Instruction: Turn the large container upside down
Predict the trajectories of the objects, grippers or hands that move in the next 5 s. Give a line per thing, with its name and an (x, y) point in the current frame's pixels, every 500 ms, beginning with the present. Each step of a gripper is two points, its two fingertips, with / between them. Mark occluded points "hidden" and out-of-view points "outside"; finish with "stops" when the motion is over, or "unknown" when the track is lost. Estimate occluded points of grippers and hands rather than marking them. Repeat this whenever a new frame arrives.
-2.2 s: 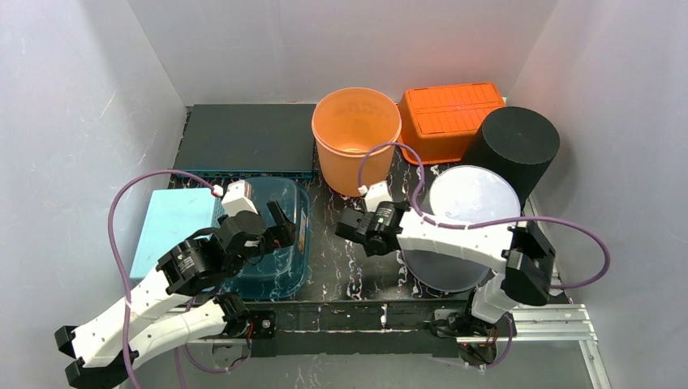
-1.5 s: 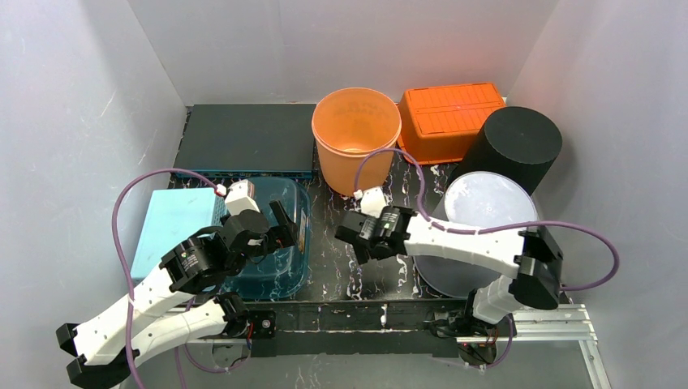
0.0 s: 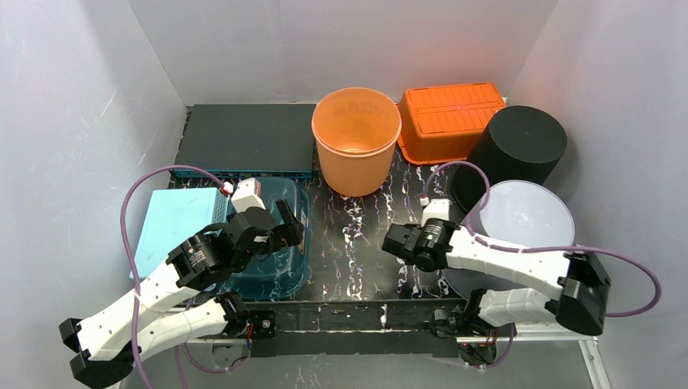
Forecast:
large peach-orange bucket: (356, 142) (356, 142) (356, 142) (356, 142) (356, 142) (356, 142) (352, 142) (354, 162) (352, 185) (351, 198) (348, 202)
grey round bin: (505, 239) (519, 240) stops
robot's left gripper: (269, 233)/(302, 225) (271, 233)/(304, 225) (279, 219)/(314, 215) (281, 171)/(314, 160) (296, 158)/(325, 146) (304, 147)/(332, 134) (311, 158)/(326, 150) (311, 183)/(313, 182) (306, 207)/(308, 206) (305, 221)/(307, 220) (303, 225)/(305, 224)
robot's right gripper: (422, 254)/(456, 256) (440, 251)/(474, 258) (408, 244)/(442, 244) (378, 250)/(406, 244) (374, 246)/(402, 241) (378, 240)/(407, 236) (380, 234)/(410, 233) (373, 213)/(405, 211) (374, 198)/(405, 197) (367, 191)/(384, 189) (358, 193)/(370, 190)

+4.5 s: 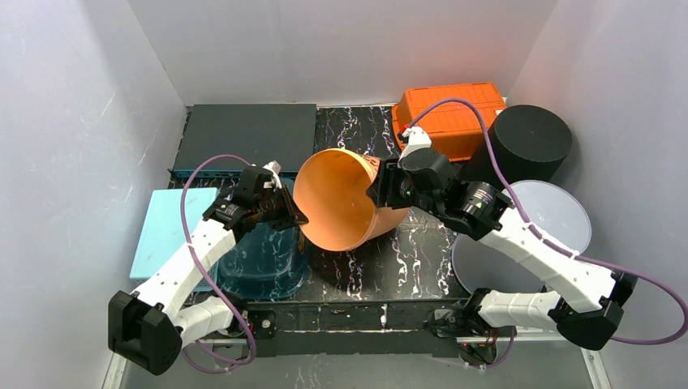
robot's left gripper: (305, 222)/(307, 221) (303, 225)/(305, 224) (303, 227)/(305, 226) (302, 229)/(306, 227) (297, 237)/(313, 231) (297, 242)/(313, 237) (299, 244)/(311, 240) (299, 238)/(311, 234) (295, 220)/(315, 215) (301, 214)/(321, 207) (321, 208)/(335, 191)
robot's right gripper: (367, 191)/(383, 189) (358, 193)/(370, 190) (355, 195)/(362, 193) (357, 196)/(362, 194) (364, 212)/(369, 208) (378, 223)/(378, 223) (373, 213)/(394, 202) (352, 204)/(375, 195) (365, 215)/(378, 209) (371, 242)/(384, 235) (366, 240)/(380, 231)

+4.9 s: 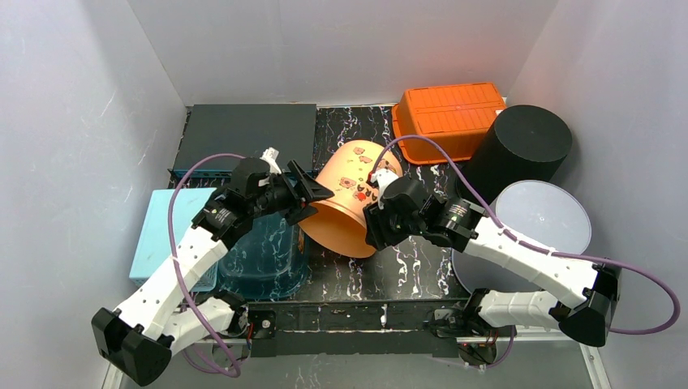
large peach-orange bucket: (350, 198) (356, 199) (361, 201) (371, 203) (384, 206) (394, 213) (399, 227) (407, 241) (407, 241) (406, 238) (402, 228)
robot's left gripper: (318, 209)/(332, 194) (330, 208)/(339, 192) (341, 205)/(344, 200) (358, 208)/(360, 206) (370, 216)/(372, 215) (362, 228)/(372, 225) (354, 214)/(372, 209) (355, 213)/(368, 209) (352, 218)/(373, 209) (351, 224)/(370, 217) (359, 227)/(372, 222)
robot's right gripper: (366, 240)/(380, 231) (366, 236)/(381, 228) (381, 202)/(405, 194) (395, 171)/(426, 170) (393, 158)/(421, 158) (384, 171)/(412, 162) (390, 177)/(418, 169) (396, 191)/(425, 185) (394, 181)/(424, 173) (399, 200)/(425, 188) (399, 203)/(427, 193)

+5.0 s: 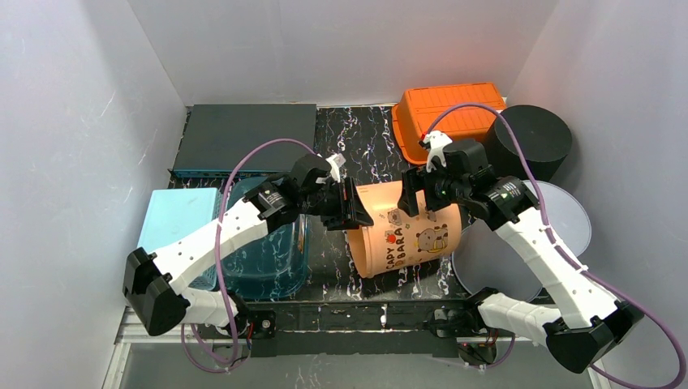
large peach-orange bucket: (402, 227) (401, 224) (401, 224) (397, 224) (390, 213) (381, 203) (381, 204) (383, 204) (389, 201) (400, 192) (399, 191)
robot's left gripper: (360, 226)/(372, 223) (364, 218)/(371, 217) (360, 216)/(366, 214) (359, 218)/(364, 216) (357, 229)/(362, 227) (368, 226)/(372, 224) (366, 227)/(369, 226) (365, 229)/(368, 228) (368, 225)/(371, 224) (369, 235)/(376, 232) (365, 247)/(374, 242)
robot's right gripper: (399, 203)/(427, 193) (410, 187)/(443, 183) (423, 182)/(454, 188) (413, 180)/(441, 189) (413, 164)/(436, 176) (398, 165)/(417, 175) (400, 162)/(426, 169) (391, 160)/(414, 168) (402, 147)/(422, 157) (411, 137)/(430, 146) (401, 144)/(416, 151)

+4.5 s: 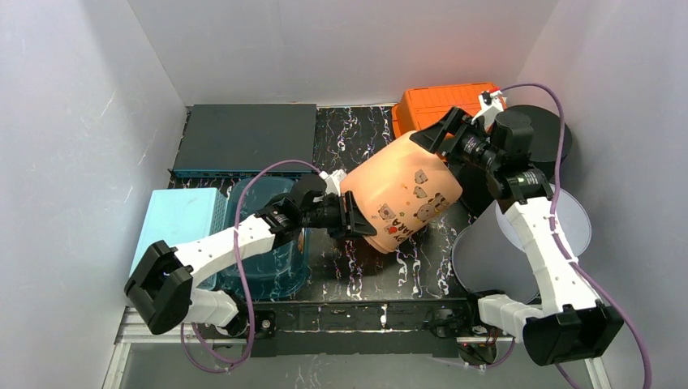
large peach-orange bucket: (401, 191) (399, 191) (387, 195) (381, 200) (380, 200) (377, 199) (370, 197) (364, 194) stops
robot's left gripper: (369, 236)/(376, 233) (365, 247)/(374, 242) (352, 256)/(366, 249) (338, 253)/(355, 247) (296, 229)/(326, 223) (274, 225)/(308, 221) (273, 226)/(308, 221) (273, 226)/(307, 221) (265, 209)/(301, 205) (224, 181)/(259, 166) (208, 192)/(244, 175)
robot's right gripper: (411, 136)/(430, 145) (400, 145)/(416, 151) (377, 162)/(395, 167) (367, 177)/(389, 177) (392, 188)/(418, 179) (401, 221)/(427, 212) (381, 221)/(407, 211) (357, 234)/(383, 217) (363, 206)/(392, 189) (385, 138)/(422, 132) (389, 145)/(422, 141)

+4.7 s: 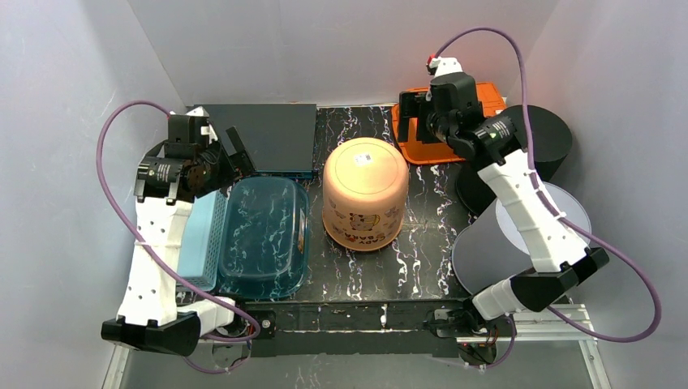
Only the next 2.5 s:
robot's left gripper: (218, 184)/(253, 167) (215, 196)/(250, 179) (218, 200)/(253, 185) (223, 201)/(257, 186) (223, 201)/(257, 187) (213, 193)/(249, 178)
robot's right gripper: (399, 128)/(435, 126) (366, 153)/(396, 147) (338, 183)/(368, 168) (342, 201)/(370, 182) (348, 187)/(379, 170) (399, 132)/(433, 130)

